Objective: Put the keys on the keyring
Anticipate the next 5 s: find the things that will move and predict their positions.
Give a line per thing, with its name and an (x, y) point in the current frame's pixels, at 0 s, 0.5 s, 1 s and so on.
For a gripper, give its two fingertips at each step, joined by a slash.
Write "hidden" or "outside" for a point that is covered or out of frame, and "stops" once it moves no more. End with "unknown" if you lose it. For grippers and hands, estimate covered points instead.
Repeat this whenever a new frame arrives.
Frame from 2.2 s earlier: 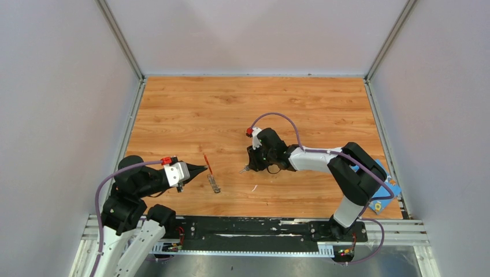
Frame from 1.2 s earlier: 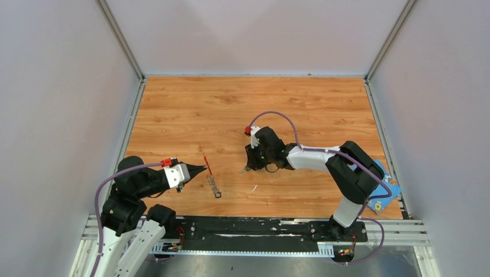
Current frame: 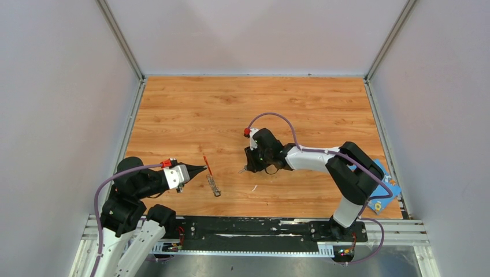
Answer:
key with blue tag: (248, 168) (250, 167) (250, 167) (251, 167) (251, 167) (244, 182) (243, 185) (237, 188) stops
robot's right gripper: (248, 168)/(251, 167) (249, 166)/(249, 166) (247, 163)/(247, 163) (248, 168)/(253, 162) (252, 169)/(254, 166) (246, 187)/(248, 183) (248, 181)/(250, 176) (239, 190)/(241, 184) (240, 185)/(241, 180) (237, 186)/(238, 181) (235, 185)/(236, 180)

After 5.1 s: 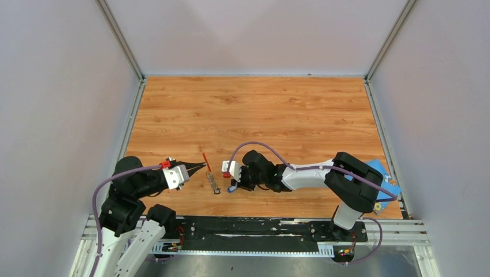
key with blue tag: (234, 188) (235, 187) (236, 185) (237, 177) (227, 180) (217, 169) (212, 169) (210, 167) stops
robot's right gripper: (236, 185)/(236, 180) (236, 186)/(236, 183) (238, 181)/(238, 181) (236, 174)/(236, 174) (226, 173)/(226, 173) (214, 161)/(214, 161) (210, 163)/(210, 163) (207, 160)/(207, 160) stops

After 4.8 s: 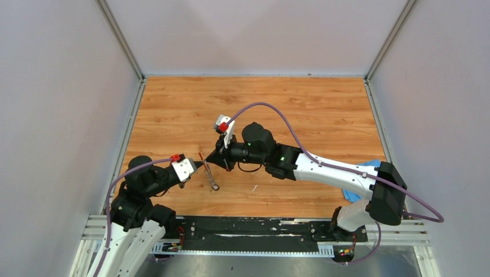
metal keyring holder with red handle: (207, 171) (207, 171) (207, 170) (208, 169) (211, 172) (215, 175) (216, 177) stops
key with blue tag: (207, 165) (207, 165) (207, 165) (208, 165) (211, 168) (214, 173) (216, 175) (215, 175) (216, 174) stops
robot's left gripper: (204, 162)/(204, 162) (204, 163)/(204, 163) (204, 162)/(204, 162) (205, 161)/(205, 161) (208, 161)/(208, 161) (212, 165)/(212, 165) (212, 167)/(212, 167) (213, 168)/(213, 168) (211, 166)/(213, 173) (213, 163)/(214, 169) (215, 164)/(215, 166)
robot's right gripper: (206, 159)/(206, 159) (207, 158)/(207, 158) (207, 158)/(207, 158) (207, 159)/(207, 159) (212, 161)/(214, 154) (219, 165)/(217, 149) (216, 172)/(214, 163) (212, 168)/(211, 165) stops

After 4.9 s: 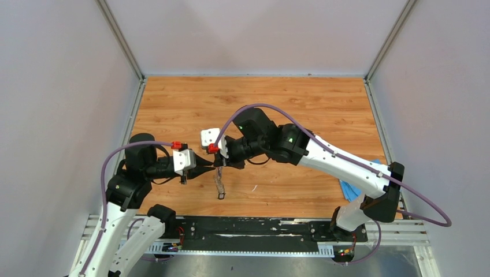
key with blue tag: (219, 172) (218, 174) (215, 175) (213, 175) (213, 175) (215, 174) (216, 174) (214, 168) (213, 164) stops
robot's left gripper: (215, 164)/(215, 167) (215, 167)/(215, 167) (214, 169)/(214, 169) (213, 165)/(213, 165) (214, 165)/(214, 165) (214, 165)/(214, 165) (213, 165)/(213, 165) (207, 150)/(209, 158) (204, 164)/(205, 170) stops
robot's right gripper: (213, 165)/(213, 165) (213, 167)/(213, 166) (221, 164)/(221, 154) (218, 171)/(218, 161) (214, 165)/(214, 157) (214, 167)/(214, 160) (214, 170)/(214, 162) (217, 173)/(220, 165) (228, 168)/(232, 161) (235, 159)/(240, 154) (237, 155)/(241, 151)

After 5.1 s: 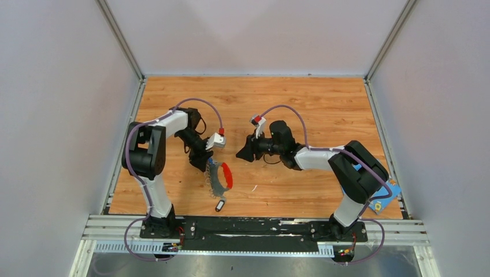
metal keyring holder with red handle: (219, 178) (220, 178) (220, 178) (219, 175) (215, 165) (215, 161) (217, 161) (220, 161) (221, 159) (222, 163) (223, 167)
key with blue tag: (211, 161) (212, 161) (212, 161) (212, 157) (213, 155) (215, 154) (220, 154) (224, 154) (222, 150) (226, 157) (228, 163)
robot's left gripper: (206, 165)/(205, 171) (206, 165)/(206, 168) (208, 166)/(208, 166) (207, 162)/(207, 162) (213, 152)/(213, 152) (216, 142)/(216, 142) (215, 143)/(215, 143) (218, 149)/(218, 149) (219, 150)/(219, 150) (219, 155)/(219, 155) (219, 162)/(219, 162)
robot's right gripper: (236, 155)/(241, 151) (237, 154)/(241, 151) (237, 153)/(240, 150) (238, 152)/(241, 149) (238, 145)/(241, 141) (241, 141)/(244, 134) (233, 141)/(234, 131) (227, 146)/(227, 137) (225, 153)/(224, 145) (230, 148)/(229, 130) (233, 156)/(227, 142)

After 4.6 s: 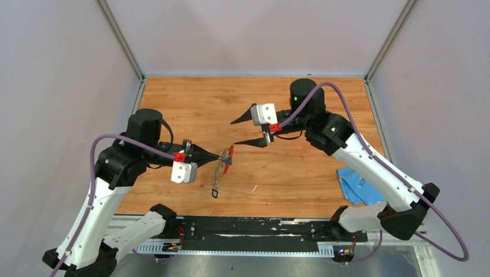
metal keyring holder with red handle: (223, 165) (224, 168) (224, 172) (224, 173) (223, 174) (224, 174) (231, 174) (231, 171) (231, 168) stops
key with blue tag: (227, 160) (228, 164) (229, 167) (229, 168) (228, 168) (231, 170) (234, 172) (231, 168) (230, 164) stops
robot's left gripper: (219, 158)/(219, 158) (219, 163)/(219, 163) (220, 168)/(220, 168) (220, 168)/(220, 168) (219, 167)/(219, 167) (216, 168)/(216, 168) (216, 160)/(214, 171) (219, 154)/(217, 161) (221, 157)/(219, 164) stops
robot's right gripper: (233, 144)/(230, 125) (234, 159)/(227, 145) (231, 156)/(225, 143) (230, 160)/(223, 149) (228, 160)/(227, 159) (234, 162)/(234, 162) (237, 163)/(237, 163) (234, 158)/(234, 158) (233, 155)/(233, 155) stops

